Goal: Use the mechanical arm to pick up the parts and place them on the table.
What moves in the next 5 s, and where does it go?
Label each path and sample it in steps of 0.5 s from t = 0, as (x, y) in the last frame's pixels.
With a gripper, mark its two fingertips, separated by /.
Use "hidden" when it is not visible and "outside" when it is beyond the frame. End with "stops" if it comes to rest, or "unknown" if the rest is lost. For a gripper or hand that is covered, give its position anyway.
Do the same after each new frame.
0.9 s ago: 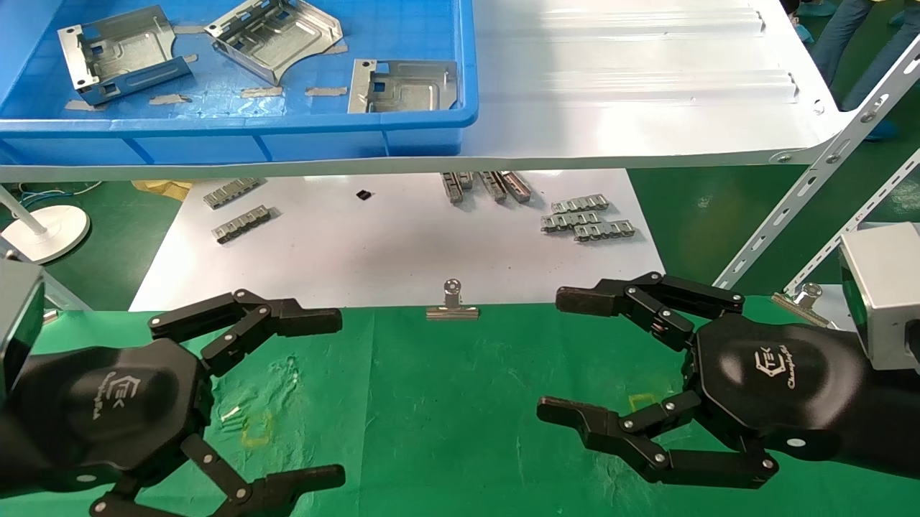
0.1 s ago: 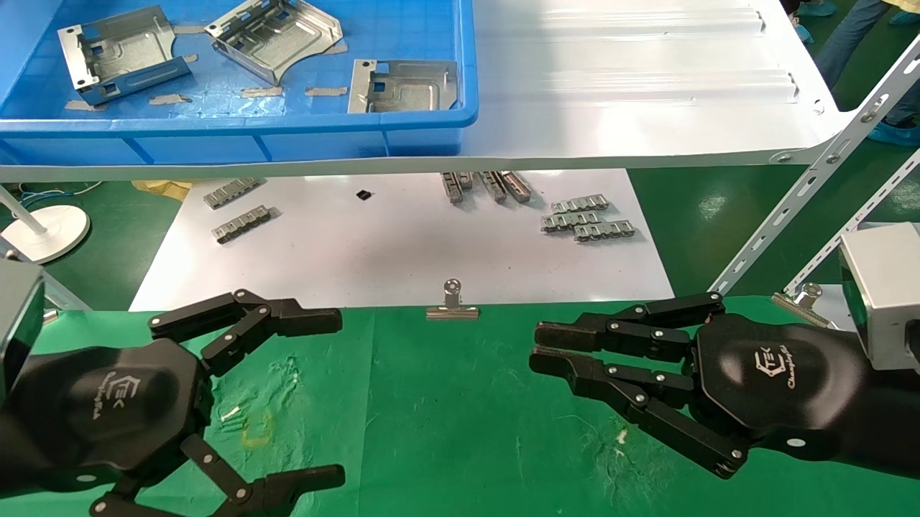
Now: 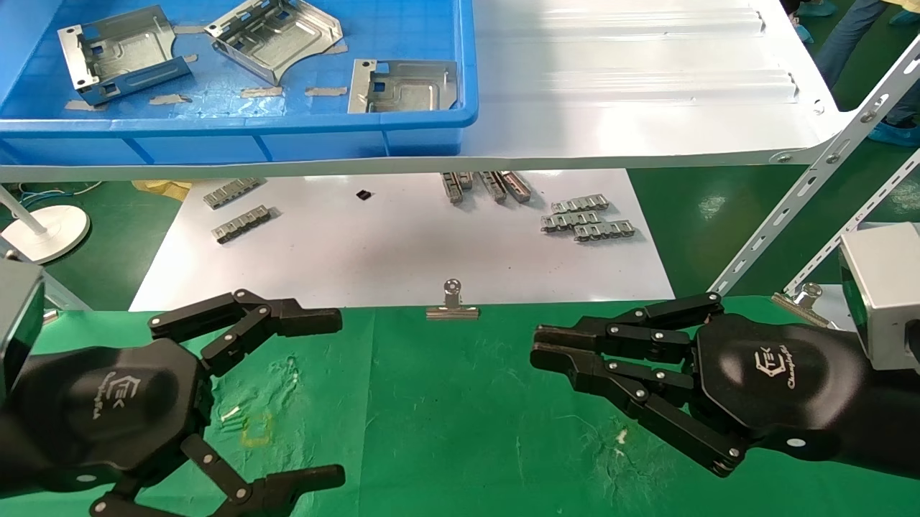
silver metal bracket: (275, 34) (275, 34) (275, 34) (275, 34) (275, 34) (275, 34) (275, 34) (275, 34) (279, 31) (280, 6) (295, 128)
left gripper: (341, 320)/(344, 475) (341, 320)/(344, 475) (341, 320)/(344, 475) (341, 320)/(344, 475) (296, 130)/(325, 248) (266, 1)/(290, 25) (276, 2)/(283, 23) (275, 7)/(274, 26) (267, 13)/(264, 22) outside outside
right gripper: (535, 336)/(530, 356) (535, 340)/(532, 350) (535, 340)/(532, 350) (535, 340)/(532, 350) (535, 340)/(532, 350) (535, 340)/(532, 350) (537, 330)/(530, 363) (548, 308)/(532, 393) (562, 295)/(543, 415) (567, 292)/(546, 422) (568, 292)/(546, 422)

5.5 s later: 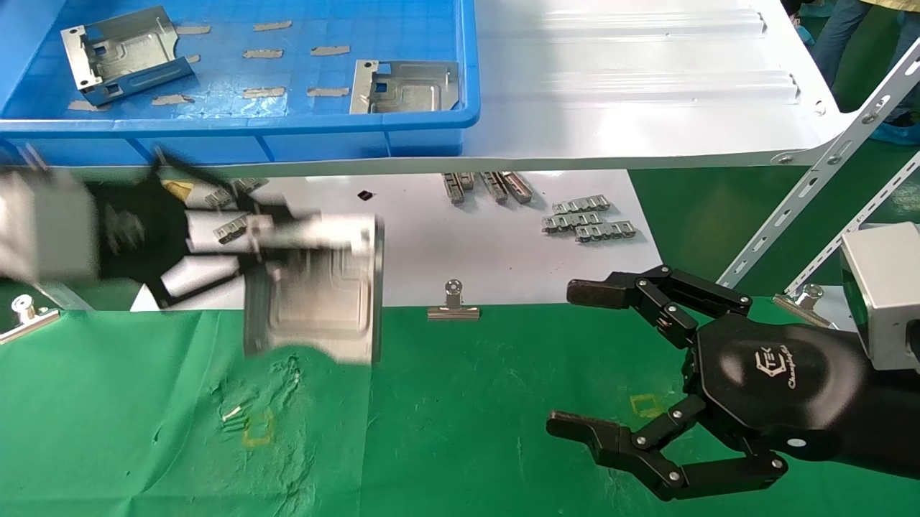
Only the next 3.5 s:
silver metal bracket: (313, 287) (279, 370) (256, 414) (252, 406) stops
left gripper: (322, 238)/(318, 251) (292, 319)/(289, 337) (272, 362)/(269, 384) (275, 328)/(278, 366) (289, 288)/(301, 352) (295, 283)/(308, 362) (302, 279)/(316, 373) (306, 276)/(321, 379)

